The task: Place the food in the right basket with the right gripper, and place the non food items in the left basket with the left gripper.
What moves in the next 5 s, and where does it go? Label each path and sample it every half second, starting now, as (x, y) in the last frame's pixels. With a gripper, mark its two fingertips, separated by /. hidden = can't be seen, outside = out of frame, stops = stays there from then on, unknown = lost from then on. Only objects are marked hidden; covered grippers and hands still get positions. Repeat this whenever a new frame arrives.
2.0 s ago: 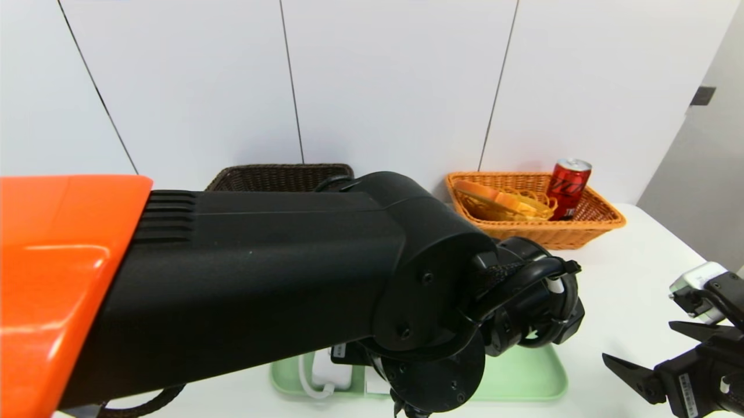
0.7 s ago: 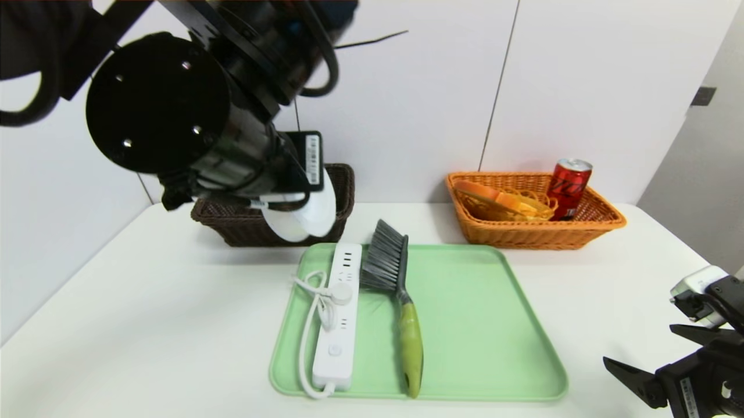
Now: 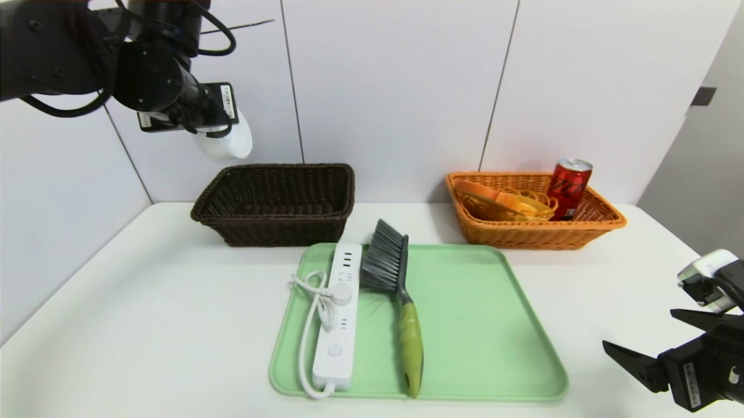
small white bowl: (223, 131) (231, 166) (232, 181) (230, 189) (238, 200) (244, 202) stops
robot's left gripper: (194, 116)/(213, 115) (214, 153)/(230, 152) (212, 167)/(227, 167) (211, 175)/(226, 174) (191, 177)/(229, 175) (196, 154)/(250, 143) (182, 219)/(256, 207) (187, 260)/(260, 268) (216, 234)/(264, 288) (231, 234)/(243, 311) (251, 228)/(258, 299)
robot's right gripper: (617, 351)/(683, 321) (615, 329)/(684, 300) (607, 310)/(676, 283) (602, 294)/(672, 269) (602, 294)/(672, 268) (602, 296)/(671, 271) (601, 298)/(670, 272) (602, 300)/(670, 273) (605, 307)/(673, 280) stops

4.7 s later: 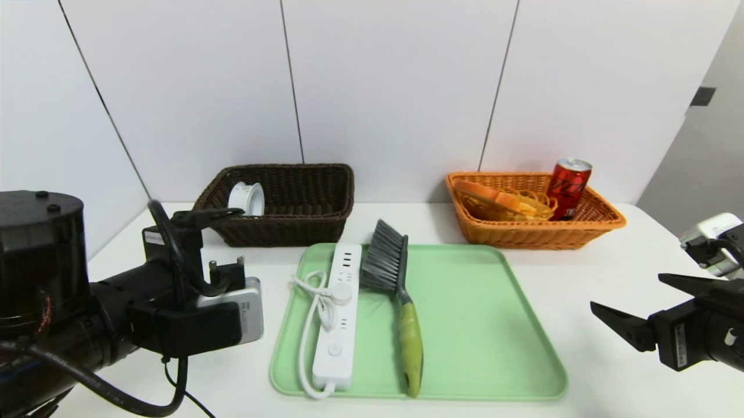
white power strip: (335, 317) (335, 317) (335, 317) (335, 317) (335, 317) (335, 317) (339, 313) (341, 309) (345, 305) (360, 303) (375, 301)
green-handled brush: (398, 302) (398, 302) (398, 302) (398, 302) (398, 302) (398, 302) (399, 302) (400, 302) (404, 302) (411, 301) (419, 301)
robot's left gripper: (238, 219)/(246, 295) (263, 232)/(269, 299) (277, 245)/(279, 309) (289, 246)/(289, 307) (308, 250)/(306, 309) (318, 248)/(315, 306) (328, 244)/(326, 298) (322, 241)/(321, 290) (321, 260)/(320, 270) (321, 262)/(321, 264) (342, 273)/(342, 276)
robot's right gripper: (602, 309)/(670, 282) (602, 311)/(669, 284) (602, 314)/(669, 287) (600, 316)/(666, 290) (591, 304)/(657, 280) (590, 305)/(656, 281) (590, 305)/(656, 283) (589, 305)/(655, 282) (588, 306)/(653, 283) stops

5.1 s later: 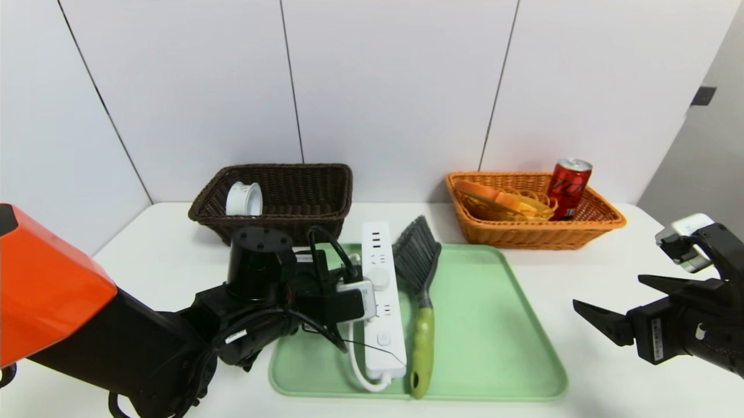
small white bowl: (243, 202) (243, 202) hidden (243, 202) (243, 202) hidden hidden hidden hidden (220, 202) hidden
white power strip: (379, 301) (393, 277) (407, 172) (308, 95) (258, 120) (277, 144) (283, 169) (279, 174) (273, 172) (273, 189) (273, 194)
robot's left gripper: (349, 274)/(349, 277) (362, 257)/(363, 260) (365, 173)/(367, 176) (285, 125)/(288, 126) (232, 156)/(235, 156) (255, 171)/(258, 171) (266, 194)/(269, 195) (263, 192)/(265, 193) (253, 196)/(255, 197) (246, 194)/(261, 199) (235, 179)/(271, 191)
robot's right gripper: (583, 307)/(648, 283) (581, 306)/(644, 282) (579, 309)/(642, 284) (580, 309)/(643, 285) (579, 307)/(643, 282) (577, 303)/(640, 279) stops

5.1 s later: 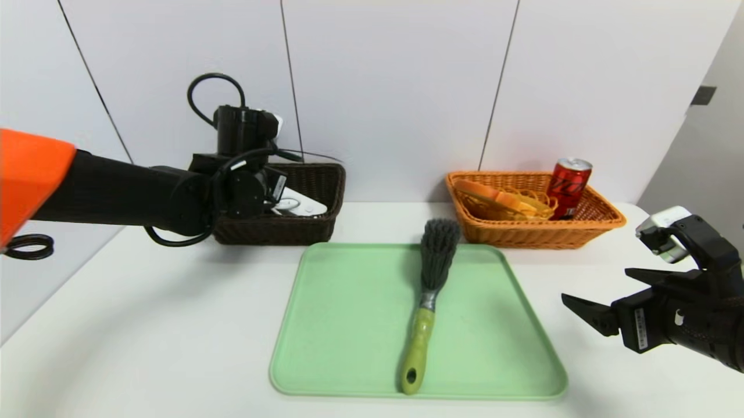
robot's left gripper: (233, 168)/(274, 181) (220, 127)/(278, 141) (261, 162)/(333, 168) (306, 228)/(387, 232) (368, 277)/(454, 291) (391, 296)/(467, 315) (384, 281)/(447, 298) (390, 279)/(448, 293) (390, 283)/(446, 297) (395, 287)/(433, 297) (409, 291)/(417, 294)
robot's right gripper: (572, 300)/(635, 276) (574, 298)/(636, 274) (578, 298)/(642, 274) (579, 292)/(644, 269) (579, 288)/(644, 264) (579, 274)/(645, 253) (579, 273)/(645, 252) (579, 276)/(645, 255) stops

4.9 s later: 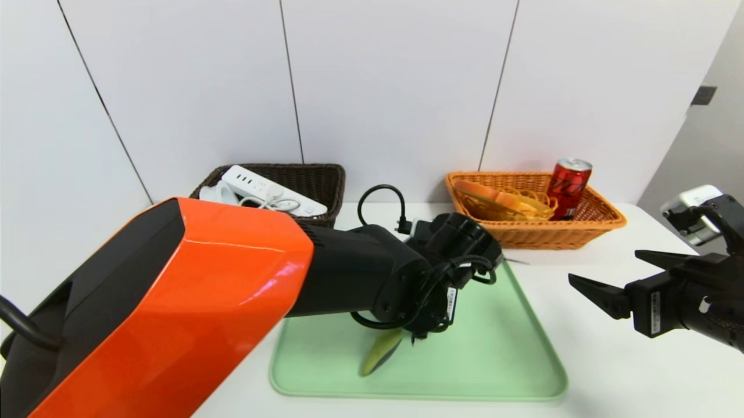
green-handled brush: (423, 295) (417, 293) (405, 252) (348, 193) (263, 151) (234, 136) (252, 146) (267, 164) (277, 181) stops
robot's left gripper: (408, 291)/(419, 294) (405, 292)/(414, 295) (404, 252)/(414, 254) (352, 197)/(361, 202) (240, 157)/(244, 166) (219, 142)/(221, 151) (238, 151)/(240, 159) (248, 167)/(250, 174) (247, 153)/(254, 179) (239, 130)/(261, 164) (166, 133)/(226, 135)
robot's right gripper: (579, 281)/(644, 258) (578, 285)/(644, 262) (577, 289)/(642, 265) (577, 293)/(642, 268) (585, 305)/(651, 279) (589, 308)/(655, 281) (589, 312)/(655, 285) (589, 309)/(655, 282) (589, 307)/(655, 281) (590, 296)/(657, 271) (593, 283)/(662, 259)

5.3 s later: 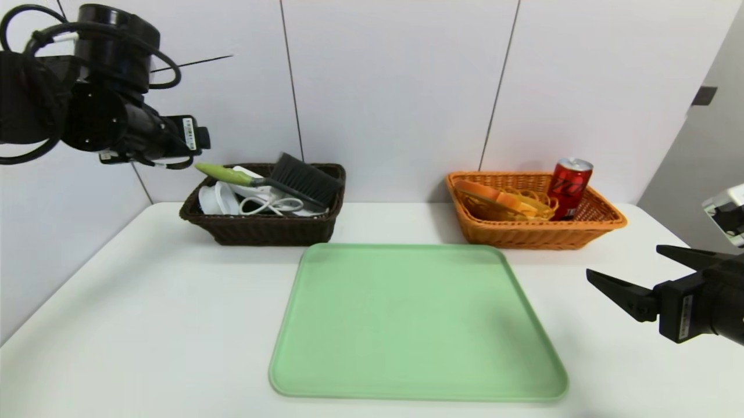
robot's left gripper: (133, 150)/(202, 144) (66, 164)/(154, 155) outside/(32, 212) outside outside outside outside outside outside outside outside
robot's right gripper: (598, 276)/(669, 253) (632, 266)/(708, 243) (685, 290)/outside (715, 348)/outside (740, 406)/outside outside outside outside outside outside outside

